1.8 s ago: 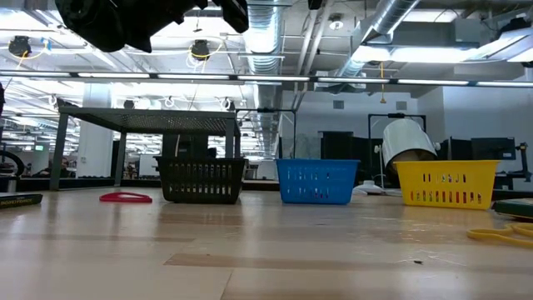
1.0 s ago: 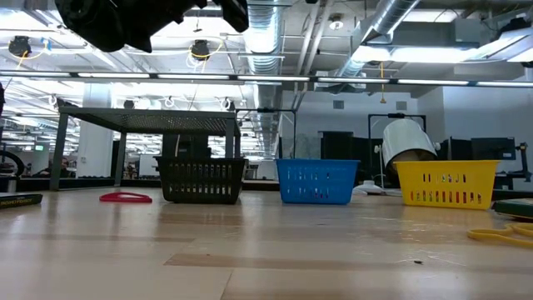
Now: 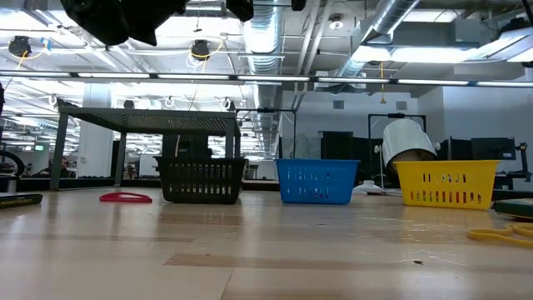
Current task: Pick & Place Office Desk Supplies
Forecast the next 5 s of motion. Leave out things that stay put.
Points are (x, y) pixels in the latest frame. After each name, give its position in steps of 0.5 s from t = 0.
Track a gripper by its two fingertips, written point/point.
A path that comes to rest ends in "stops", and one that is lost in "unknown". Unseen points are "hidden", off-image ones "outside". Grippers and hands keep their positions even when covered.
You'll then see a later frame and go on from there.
yellow-handled scissors: hidden hidden hidden hidden hidden hidden (367, 17) (420, 64) (443, 124) (438, 146) (438, 161)
robot's left gripper: outside outside outside outside outside outside outside outside (220, 32)/(214, 15) stops
robot's right gripper: outside outside outside outside outside outside (351, 15)/(351, 15) (431, 72)/(431, 72) (448, 123)/(448, 123) (441, 138)/(441, 138) (442, 145)/(444, 146)

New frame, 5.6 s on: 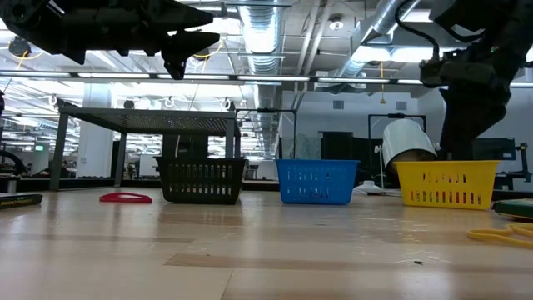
robot's left gripper: (219, 36)/(213, 19) (219, 35)/(214, 19) (220, 26)/(214, 7) (220, 14)/outside (220, 14)/outside (220, 14)/outside (220, 14)/outside (220, 12)/outside (220, 11)/outside stops
robot's right gripper: (441, 147)/(450, 152) (460, 88)/(458, 98) outside outside outside outside outside outside outside outside outside

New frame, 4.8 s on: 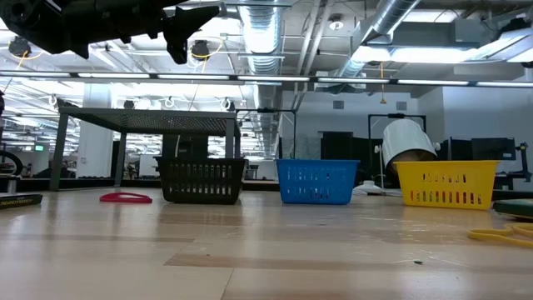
yellow and green Crayola box: (518, 208) (517, 208) (516, 208) (515, 207) (514, 207) (513, 207) (515, 205) (517, 201) (521, 189) (523, 176) (512, 108)

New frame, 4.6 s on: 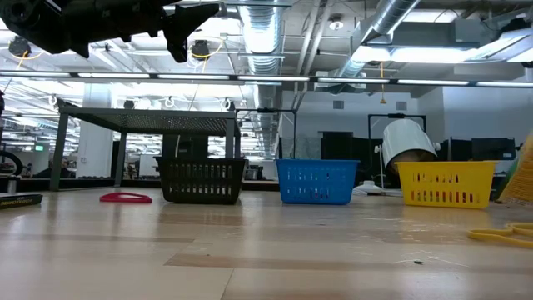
yellow and green Crayola box: (523, 173) (509, 92) (517, 165) (522, 209) stops
robot's left gripper: (219, 6)/outside (219, 5)/outside (219, 4)/outside (221, 10)/outside (271, 23)/outside (258, 6)/outside (254, 3)/outside stops
robot's right gripper: outside outside (484, 8)/(484, 8) (467, 14)/(467, 14) (524, 19)/(523, 23) outside outside outside (531, 92)/outside (529, 85)/outside outside

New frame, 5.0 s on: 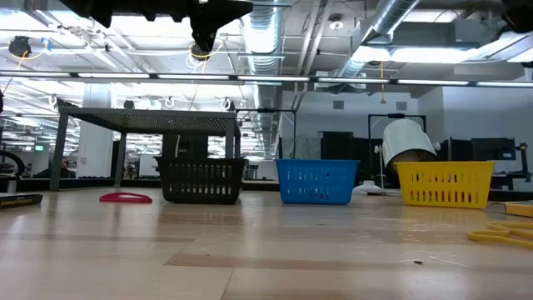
yellow and green Crayola box: (522, 209) (522, 209) (522, 209) (522, 209) (522, 209) (522, 209) (520, 208) (520, 208) (520, 208) (519, 208) (517, 198)

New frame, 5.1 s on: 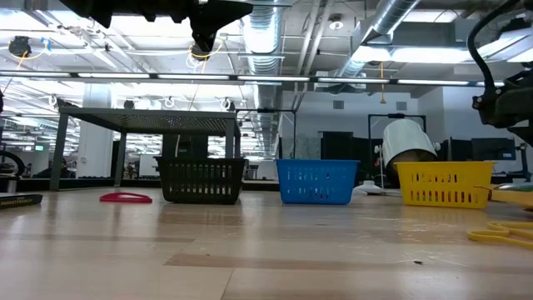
yellow and green Crayola box: (516, 196) (513, 163) (489, 99) (435, 67) (370, 62) (313, 51) (311, 53) (313, 59) (313, 64) (312, 69) (311, 72)
robot's left gripper: (253, 6)/outside (252, 8)/outside outside (243, 13)/outside (241, 18)/outside (219, 7)/outside (255, 45)/(254, 18) (254, 38)/(259, 1) (270, 65)/(285, 34) (281, 64)/(294, 34) (286, 66)/(297, 39)
robot's right gripper: outside outside (500, 87)/(519, 120) (410, 45)/(423, 85) (349, 56)/(361, 93) (301, 37)/(308, 72) (299, 41)/(305, 75) (304, 43)/(308, 76) (307, 62)/(310, 93) (302, 59)/(305, 91) (300, 55)/(303, 88)

